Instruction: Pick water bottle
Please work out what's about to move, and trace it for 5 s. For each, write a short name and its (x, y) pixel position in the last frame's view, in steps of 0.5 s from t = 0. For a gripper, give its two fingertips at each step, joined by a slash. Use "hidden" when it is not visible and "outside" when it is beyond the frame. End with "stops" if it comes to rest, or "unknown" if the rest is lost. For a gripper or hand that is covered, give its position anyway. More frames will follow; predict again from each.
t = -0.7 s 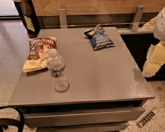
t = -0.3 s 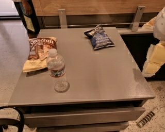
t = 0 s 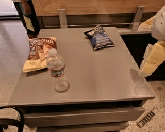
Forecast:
robot gripper: (141, 75)/(139, 27) (123, 74)/(128, 29) (110, 74)/(120, 30) (101, 74)/(115, 30) (91, 74)/(109, 30) (81, 79)/(98, 36) (71, 83)/(87, 41) (61, 85)/(79, 45) (55, 85)/(73, 51) (49, 82)/(64, 59) (48, 77)/(56, 63)

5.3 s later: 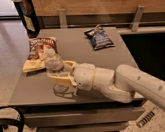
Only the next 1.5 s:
clear plastic water bottle: (56, 71) (55, 72) (57, 65) (60, 57)
robot gripper: (48, 75)/(54, 64) (47, 75)/(53, 65) (49, 70)/(56, 59) (52, 64)/(59, 52)

